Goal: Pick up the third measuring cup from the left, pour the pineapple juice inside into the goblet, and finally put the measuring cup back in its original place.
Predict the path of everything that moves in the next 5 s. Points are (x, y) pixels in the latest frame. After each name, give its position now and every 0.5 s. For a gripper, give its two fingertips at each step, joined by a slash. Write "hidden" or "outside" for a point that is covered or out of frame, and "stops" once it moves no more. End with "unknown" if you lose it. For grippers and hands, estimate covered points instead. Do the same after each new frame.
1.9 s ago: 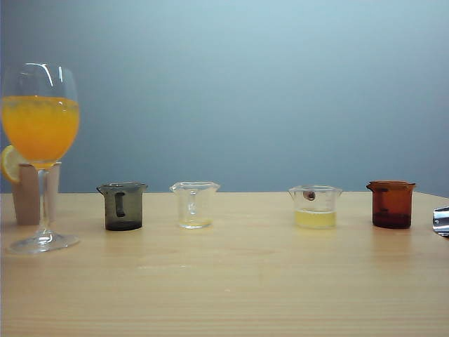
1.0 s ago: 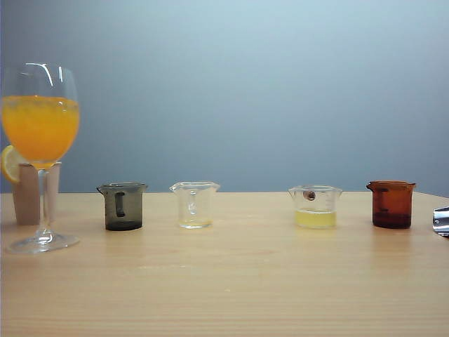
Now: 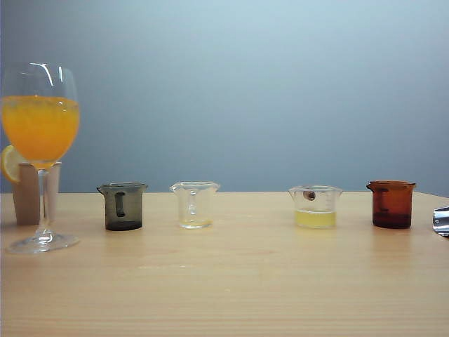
robot's right gripper: outside (370, 9)/(372, 9) (349, 126)/(351, 127) (321, 179)/(332, 180) (288, 194)/(345, 198) (299, 208)/(356, 211) (291, 214)/(345, 217) (293, 205)/(345, 210) (290, 211)/(341, 215) (294, 211)/(344, 216) (295, 211)/(346, 216)

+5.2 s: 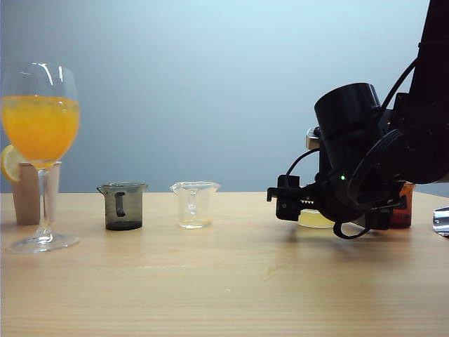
clear measuring cup with brown wooden handle: (316, 206) (316, 206) (316, 206) (314, 196) (301, 153) (264, 78) (196, 15) (139, 25) (111, 28) (96, 26) (84, 30)
robot's right gripper: (295, 210)/(345, 215) (289, 207)/(335, 213) (294, 211)/(332, 215) (295, 209)/(330, 213) (278, 156)/(311, 163) (236, 78)/(266, 91) (174, 13)/(205, 30) (110, 22)/(144, 38) (87, 34)/(122, 46) (70, 29)/(106, 36) (58, 36)/(94, 38)

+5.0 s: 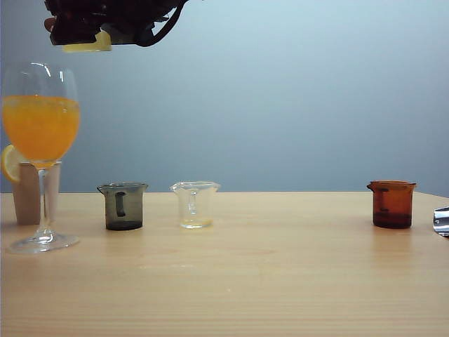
clear measuring cup with brown wooden handle: (84, 29) (81, 31) (75, 31) (69, 34) (67, 32) (66, 31) (66, 30) (64, 29) stops
robot's right gripper: (58, 36)/(94, 38) (59, 38)/(93, 35) (55, 39)/(87, 32) (50, 45)/(80, 34) (51, 46)/(79, 30) (53, 46)/(77, 25) (54, 47)/(76, 24) (54, 48)/(74, 23) (53, 48)/(71, 21) stops

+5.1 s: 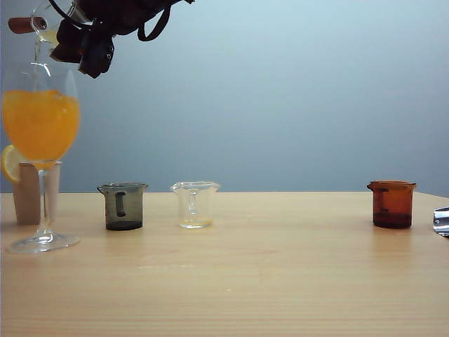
clear measuring cup with brown wooden handle: (62, 26) (61, 25) (60, 24) (60, 24) (59, 23) (56, 22) (56, 22) (59, 24) (85, 27) (170, 30) (229, 57)
robot's right gripper: (55, 50)/(69, 19) (56, 51)/(67, 18) (58, 52)/(67, 17) (60, 53)/(65, 16) (61, 53)/(64, 15) (57, 51)/(60, 13) (55, 51)/(62, 15) (56, 52)/(57, 13) (66, 44)/(87, 18) (159, 41)/(186, 26) (222, 74)/(249, 63)

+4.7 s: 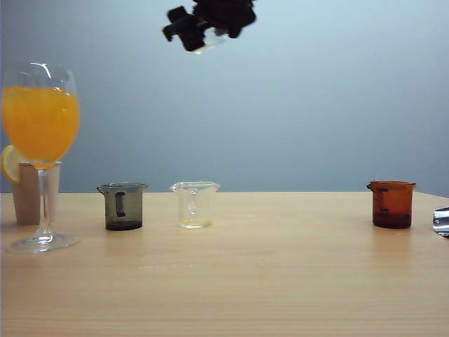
clear measuring cup with brown wooden handle: (203, 31) (246, 75) (272, 133) (274, 169) (269, 180) (265, 191) (262, 200) (261, 204) stops
robot's right gripper: (191, 46)/(218, 34) (229, 90)/(258, 82) (255, 148)/(289, 145) (255, 177)/(289, 174) (255, 193)/(288, 191) (244, 202)/(277, 200) (240, 207)/(272, 204) (232, 213)/(282, 208) (233, 206)/(281, 202) (232, 207)/(280, 203) (243, 201)/(293, 196)

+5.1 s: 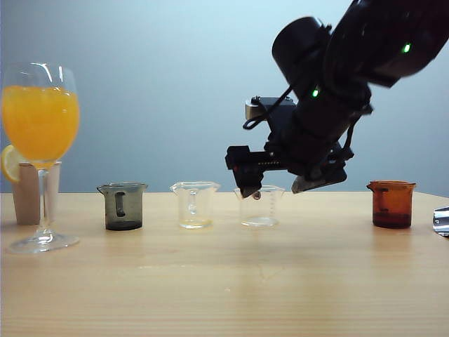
robot's right gripper: (243, 194)/(294, 191) (309, 111)/(309, 111) outside outside outside outside outside outside outside outside outside

